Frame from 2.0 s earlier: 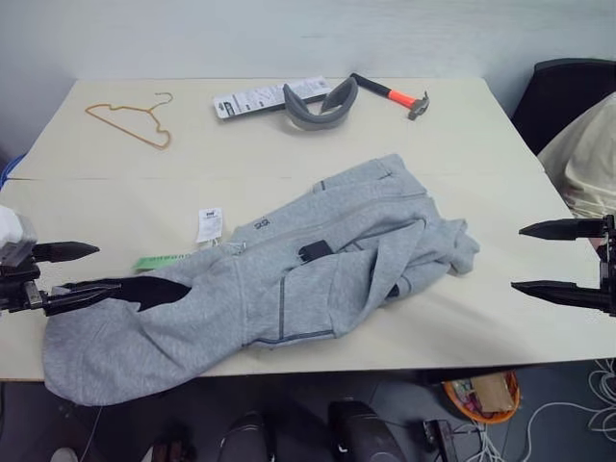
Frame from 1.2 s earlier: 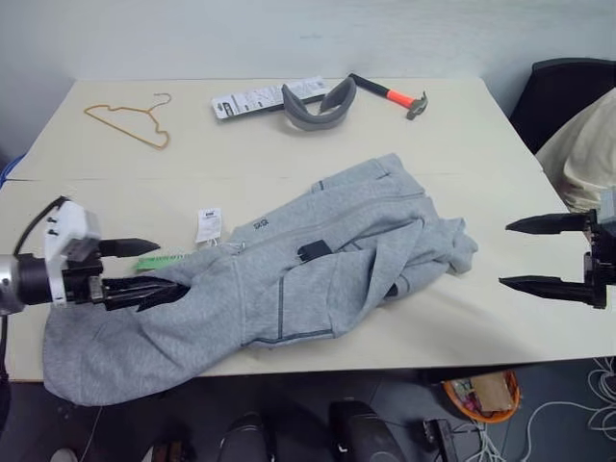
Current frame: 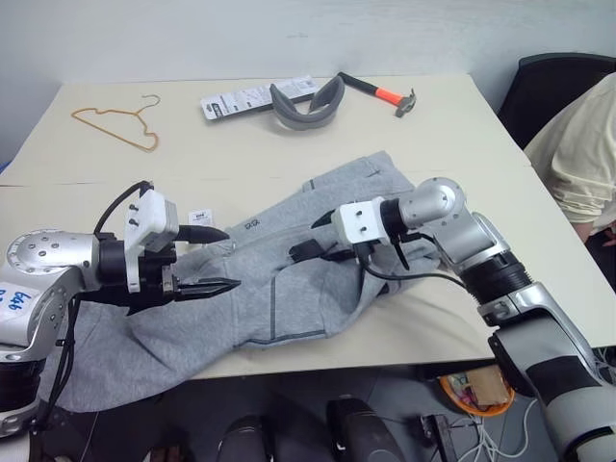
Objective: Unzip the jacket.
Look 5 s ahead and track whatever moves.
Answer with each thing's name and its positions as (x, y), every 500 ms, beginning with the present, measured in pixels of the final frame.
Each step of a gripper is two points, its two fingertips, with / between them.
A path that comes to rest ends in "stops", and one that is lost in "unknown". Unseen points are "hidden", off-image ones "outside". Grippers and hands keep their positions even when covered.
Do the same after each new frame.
gray hooded zip jacket: (257, 281) (250, 282) (250, 282) (250, 282) (246, 283) (244, 283) (244, 283) (244, 283) (244, 283) (244, 283) (251, 282)
black plug charger: (305, 251) (298, 252) (297, 251) (300, 255) (296, 256) (293, 254) (296, 255) (295, 256) (295, 256) (298, 255) (412, 254)
green and white zipper tags: (169, 256) (162, 260) (162, 260) (161, 260) (157, 263) (154, 264) (154, 264) (154, 264) (154, 264) (154, 264) hidden
left gripper: (231, 237)/(242, 282) (236, 226)/(248, 270) (239, 229)/(251, 272) (238, 228)/(250, 271) (238, 228)/(250, 271) (239, 225)/(252, 269) (241, 225)/(254, 269) (244, 223)/(257, 266) (244, 224)/(257, 267) (244, 224)/(258, 267) (269, 232)/(278, 278)
right gripper: (310, 227)/(319, 257) (291, 222)/(296, 265) (287, 240)/(304, 271) (290, 225)/(305, 269) (291, 221)/(304, 263) (285, 235)/(299, 269) (293, 243)/(302, 270) (278, 214)/(284, 255) (277, 230)/(293, 268) (284, 244)/(297, 268) (396, 245)/(404, 264)

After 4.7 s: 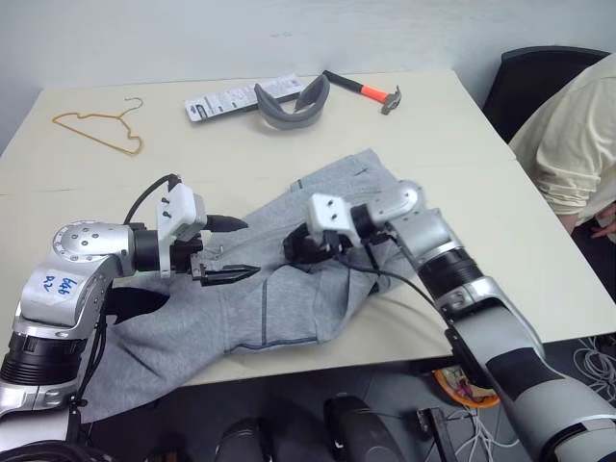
gray hooded zip jacket: (246, 283) (255, 282) (260, 281) (262, 280) (261, 281) (262, 285) (272, 297) (275, 304) (281, 304) (274, 307) (274, 307)
black plug charger: (300, 248) (486, 257) hidden hidden hidden hidden (566, 281) (565, 281) (568, 284) hidden hidden
green and white zipper tags: (156, 264) hidden hidden (174, 254) (171, 256) (169, 257) (174, 254) (177, 252) stops
left gripper: (248, 225)/(261, 269) (283, 237)/(290, 285) (283, 259)/(284, 311) (259, 287)/(256, 343) (259, 319)/(257, 355) (252, 336)/(251, 344) (221, 331)/(218, 338) (210, 328)/(205, 337) (217, 328)/(211, 349) (211, 281)/(205, 292) (187, 245)/(176, 257)
right gripper: (287, 240)/(296, 260) (469, 249)/(475, 267) (518, 250)/(522, 278) (479, 245)/(481, 291) (444, 242)/(446, 275) (433, 267)/(437, 281) (449, 336)/(451, 347) (437, 369)/(440, 384) (439, 330)/(443, 366) (432, 259)/(432, 316) (421, 215)/(418, 284)

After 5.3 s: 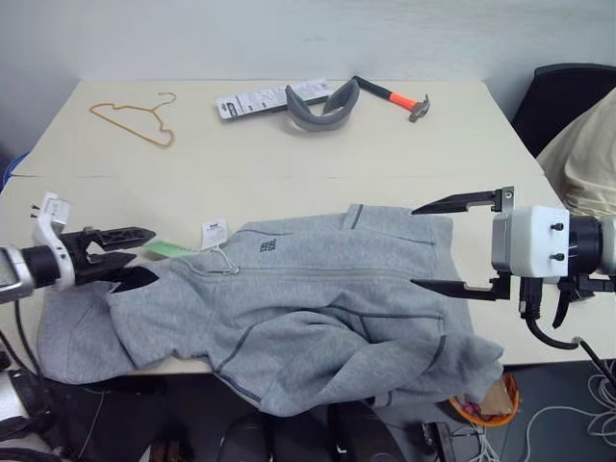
gray hooded zip jacket: (278, 305) (284, 305) (289, 304) (301, 304) (298, 305) (294, 305) (291, 306) (288, 306) (286, 307) stops
black plug charger: (576, 288) (583, 292) (588, 295) (601, 308) (596, 304) (591, 300) hidden hidden hidden hidden (577, 288)
green and white zipper tags: (186, 248) (193, 245) (198, 242) (223, 235) (225, 229) (273, 144) (327, 218) (353, 265) (336, 283) stops
left gripper: (156, 234)/(137, 256) (185, 226)/(167, 250) (209, 220)/(191, 244) (232, 216)/(213, 238) (232, 232)/(227, 236) (289, 131)/(285, 137) (345, 216)/(342, 220) (366, 231)/(364, 266) (313, 199)/(303, 233) (296, 222)/(285, 254) (280, 245)/(267, 275)
right gripper: (411, 213)/(409, 280) (410, 204)/(405, 276) (409, 198)/(402, 273) (409, 199)/(400, 273) (408, 201)/(399, 274) (416, 198)/(401, 269) (433, 220)/(415, 288) (440, 230)/(419, 296) (417, 233)/(391, 294) (378, 249)/(349, 299) (339, 265)/(308, 305)

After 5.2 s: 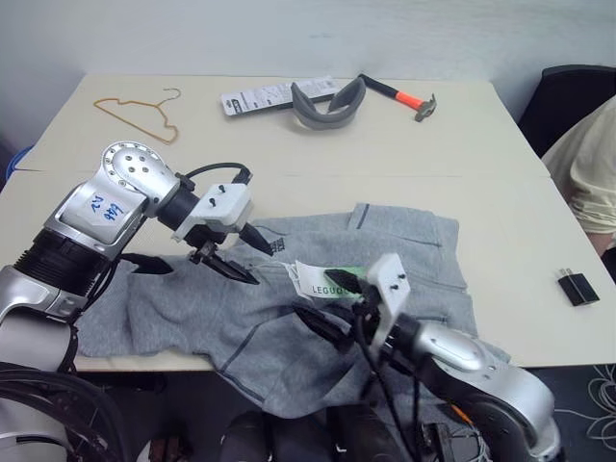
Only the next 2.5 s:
gray hooded zip jacket: (282, 307) (284, 307) (287, 308) (291, 309) (299, 305) (299, 307)
green and white zipper tags: (333, 282) (338, 266) (365, 252) (466, 238) hidden (547, 236)
left gripper: (273, 254)/(260, 284) (275, 264)/(262, 293) (280, 269)/(271, 297) (280, 266)/(277, 294) (277, 267)/(277, 294) (271, 266)/(273, 294)
right gripper: (323, 271)/(292, 307) (342, 261)/(326, 272) (379, 250)/(375, 257) (481, 237)/(478, 246) outside (523, 226)/(514, 233)

